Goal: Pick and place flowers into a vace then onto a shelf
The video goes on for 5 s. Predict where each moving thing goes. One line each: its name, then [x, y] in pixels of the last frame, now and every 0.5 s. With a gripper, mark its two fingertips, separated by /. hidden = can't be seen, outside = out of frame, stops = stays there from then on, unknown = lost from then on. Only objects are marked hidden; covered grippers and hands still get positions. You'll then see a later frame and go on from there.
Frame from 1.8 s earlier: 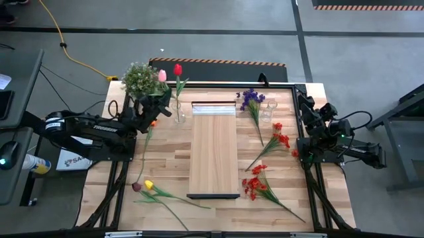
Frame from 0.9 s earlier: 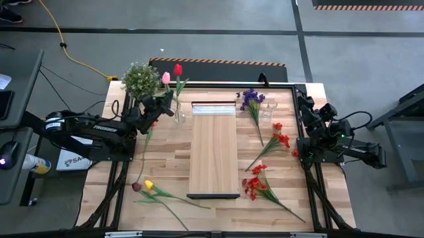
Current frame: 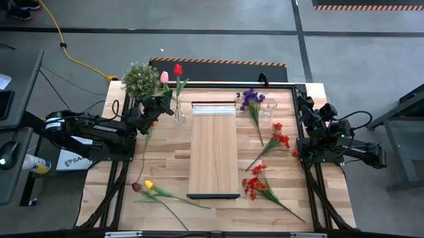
pink tulip: [168, 92] [170, 92] [170, 92] [177, 91] [183, 90] stops
robot's left gripper: [171, 90]/[172, 91] [168, 89]/[174, 91] [163, 85]/[170, 90] [152, 80]/[157, 85] [161, 76]/[169, 84] [155, 89]/[163, 94] [151, 116]/[161, 119] [154, 126]/[165, 130] [152, 140]/[163, 146] [144, 155]/[155, 160] [140, 160]/[151, 164]

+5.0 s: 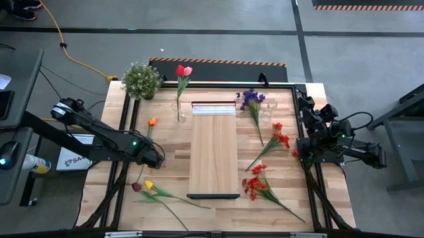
orange tulip: [146, 146] [146, 146] [146, 146] [152, 147] [154, 137] [154, 125] [154, 112] [157, 90] [150, 75] [138, 67] [136, 66]
robot's left gripper: [140, 160]/[151, 164] [139, 160]/[151, 163] [140, 162]/[151, 163] [147, 163]/[148, 163] [149, 160]/[149, 160] [153, 152]/[153, 152] [150, 135]/[150, 135] [156, 122]/[156, 122] [156, 105]/[156, 105] [154, 94]/[154, 94] [152, 92]/[152, 92]

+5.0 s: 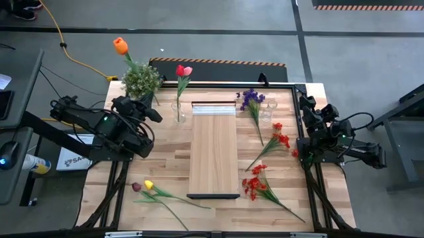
orange tulip: [136, 66] [140, 66] [136, 61] [138, 57] [158, 57] [178, 57] [187, 48] [164, 40] [153, 52] [154, 62] [158, 69]
robot's left gripper: [152, 92]/[152, 92] [153, 87]/[153, 87] [149, 79]/[149, 79] [152, 81]/[152, 81] [169, 88]/[169, 88] [185, 89]/[185, 89] [190, 73]/[190, 73] [169, 64]/[169, 64] [165, 75]/[165, 75] [167, 81]/[167, 81] [167, 89]/[168, 89]

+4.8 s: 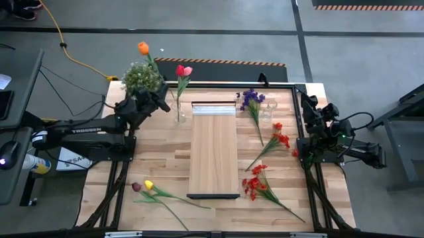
orange tulip: [156, 67] [161, 70] [165, 74] [169, 76] [171, 77] [178, 86] stops
robot's left gripper: [167, 86]/[167, 86] [168, 90]/[168, 90] [172, 95]/[172, 95] [176, 98]/[176, 98] [176, 99]/[177, 100] [178, 102]/[179, 102] [173, 102]/[174, 102] [167, 114]/[167, 115] [165, 126]/[164, 126] [167, 156]/[168, 156] [162, 171]/[164, 171]

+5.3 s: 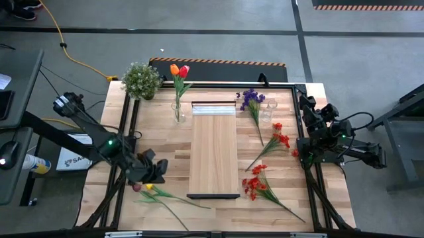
robot's left gripper: [163, 183]/[164, 182] [172, 192]/[174, 191] [167, 192]/[169, 192] [168, 204]/[169, 204] [157, 207]/[159, 207] [152, 209]/[155, 209] [156, 209]/[158, 209] [155, 207]/[161, 207] [152, 208]/[163, 207] [157, 207]/[165, 206] [156, 205]/[165, 204]

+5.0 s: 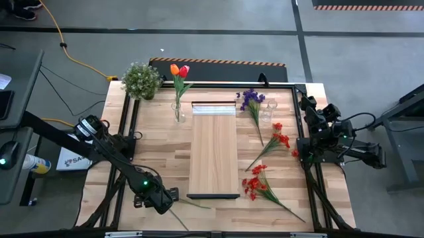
dark purple tulip: [157, 203] [156, 202] [156, 201] [157, 200] [155, 195] [149, 183] [156, 174] [167, 161] [172, 141] [171, 117] [176, 93]
yellow tulip: [172, 196] [172, 196] [176, 197] [191, 201] stops
robot's left gripper: [156, 205]/[165, 204] [156, 207]/[164, 205] [158, 207]/[159, 207] [158, 207]/[158, 207] [155, 200]/[155, 200] [148, 190]/[148, 190] [158, 184]/[158, 184] [176, 173]/[176, 173] [185, 155]/[185, 155] [187, 124]/[187, 124] [180, 84]/[180, 84]

